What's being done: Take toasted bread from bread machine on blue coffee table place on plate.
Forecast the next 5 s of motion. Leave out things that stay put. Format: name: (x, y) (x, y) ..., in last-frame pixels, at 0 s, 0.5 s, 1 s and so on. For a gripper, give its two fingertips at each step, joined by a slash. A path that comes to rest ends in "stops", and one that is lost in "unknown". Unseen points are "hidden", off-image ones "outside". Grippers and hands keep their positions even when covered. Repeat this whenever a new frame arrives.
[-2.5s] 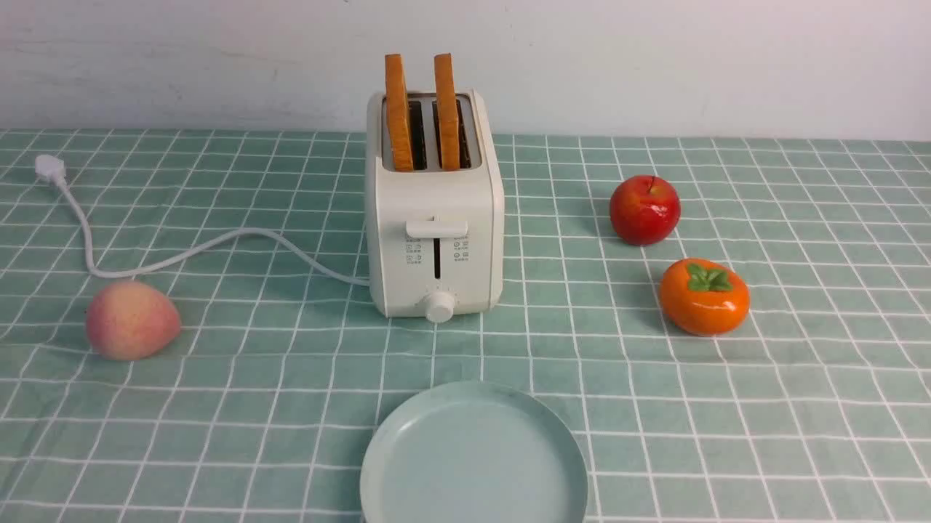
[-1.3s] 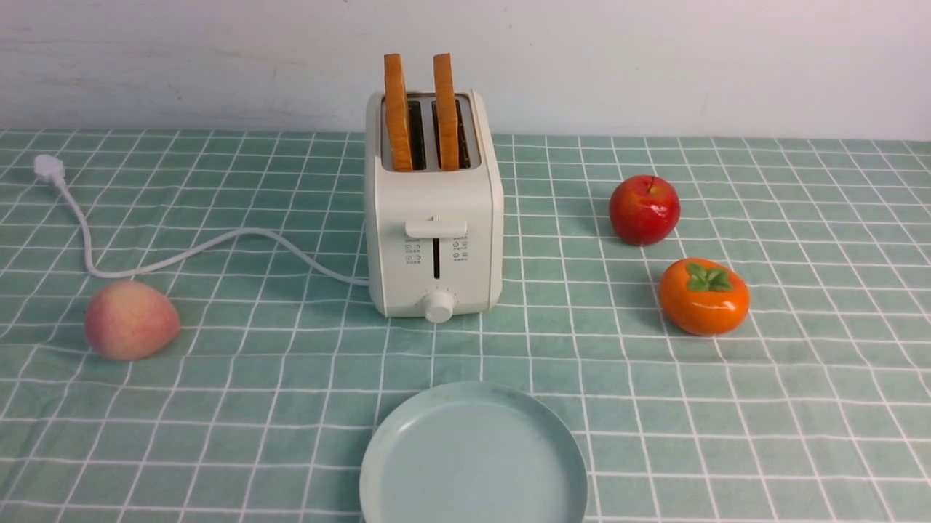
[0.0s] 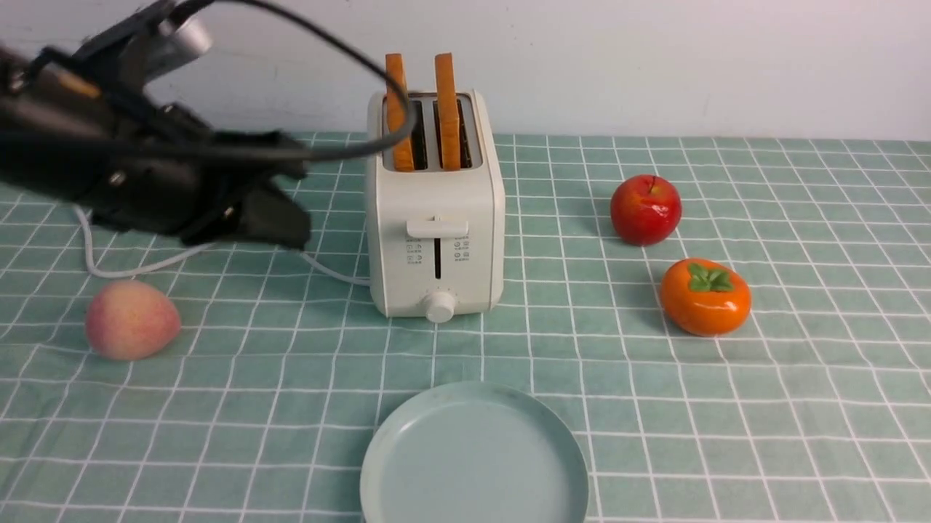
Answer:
toasted bread slice: (399, 121) (399, 121) (393, 119) (368, 32) (409, 209) (449, 387) (464, 460) stops
robot's left gripper: (298, 235)/(298, 235) (374, 108)/(393, 104) (388, 114)/(405, 111) outside (388, 359)/(396, 357) (424, 426)/(443, 420) (329, 410)/(356, 408) (243, 337)/(243, 337) (125, 481)/(125, 481) outside outside
robot's right gripper: outside outside outside outside outside outside outside (909, 194)/(917, 196) (624, 84)/(648, 85) (438, 99)/(498, 87) (455, 123)/(465, 121)

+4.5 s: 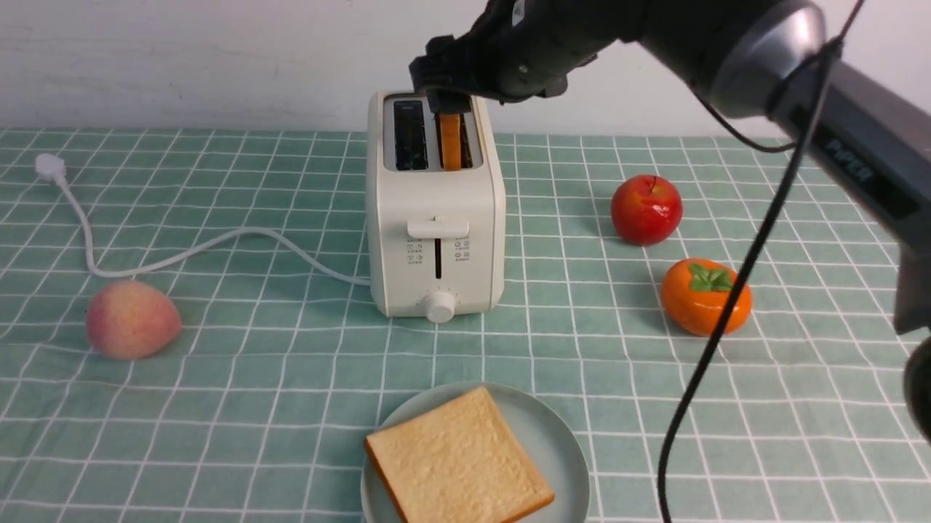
toasted bread slice: (448, 119) (452, 116) (640, 6) (495, 346) (453, 469) (465, 473) (478, 475) stops
robot's left gripper: outside outside outside outside outside outside outside (29, 518)/(29, 518) (12, 467)/(12, 467) (12, 465)/(12, 465) outside
robot's right gripper: (438, 99)/(498, 87) (455, 123)/(465, 121) outside (508, 360)/(519, 356) (475, 450)/(484, 447) (503, 439)/(539, 417) (698, 165)/(700, 165) outside outside stops

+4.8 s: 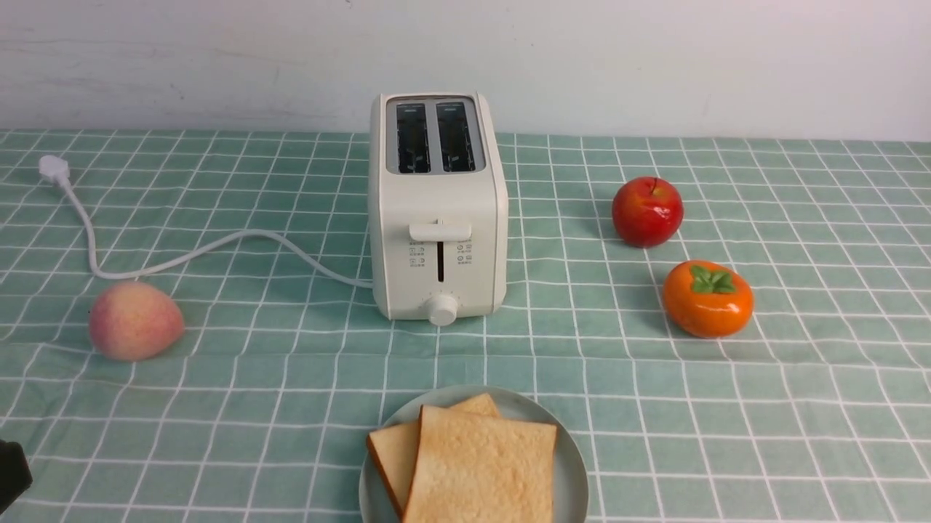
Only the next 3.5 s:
robot's left gripper: (9, 466)/(9, 467) outside outside stops

